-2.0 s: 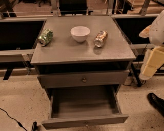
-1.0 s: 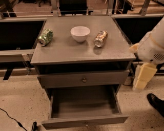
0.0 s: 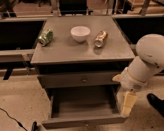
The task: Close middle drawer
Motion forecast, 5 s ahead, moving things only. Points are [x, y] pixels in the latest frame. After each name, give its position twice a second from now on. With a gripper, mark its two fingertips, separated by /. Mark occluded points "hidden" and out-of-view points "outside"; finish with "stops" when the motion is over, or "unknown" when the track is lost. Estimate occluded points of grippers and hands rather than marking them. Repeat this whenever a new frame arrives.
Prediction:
robot gripper: [112, 79]/[124, 116] [107, 89]/[120, 122] [104, 100]/[118, 130] [105, 111]/[113, 129] [106, 120]/[108, 124] [106, 123]/[108, 126] [106, 128]/[108, 130] [106, 128]/[108, 130] [106, 128]/[108, 130] [105, 126]/[109, 130] [104, 119]/[113, 130]

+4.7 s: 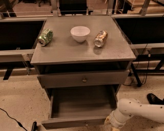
gray wooden drawer with knob: [84, 107] [84, 105] [84, 103] [84, 103] [83, 102] [83, 101] [83, 100] stops
robot gripper: [105, 124]/[111, 130] [104, 117]/[114, 130] [104, 115]/[112, 129] [105, 115]/[108, 123] [105, 113]/[107, 120] [104, 110]/[109, 123] [104, 107]/[112, 128] [103, 107]/[111, 128] [104, 107]/[108, 119] [104, 108]/[105, 112] [104, 109]/[105, 111]

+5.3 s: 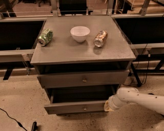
robot gripper: [104, 109]/[105, 111] [104, 109]/[105, 111] [104, 106]/[106, 115] [103, 105]/[110, 122] [103, 105]/[111, 124] [103, 106]/[109, 123] [100, 106]/[104, 117] [101, 108]/[102, 112] [101, 109]/[102, 112] [102, 110]/[103, 112] [104, 111]/[105, 113]

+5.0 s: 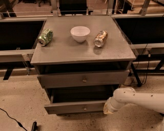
robot gripper: [104, 111]/[105, 113] [104, 110]/[105, 111] [105, 109]/[105, 111] [104, 105]/[108, 119] [104, 105]/[110, 125] [104, 106]/[107, 117] [103, 108]/[104, 110] [103, 106]/[104, 108] stops

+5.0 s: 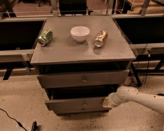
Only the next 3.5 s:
robot gripper: [103, 105]/[104, 107] [103, 105]/[103, 107] [102, 104]/[103, 106] [102, 104]/[103, 106] [102, 103]/[103, 108] [102, 103]/[103, 110] [102, 97]/[107, 116] [102, 94]/[106, 114]

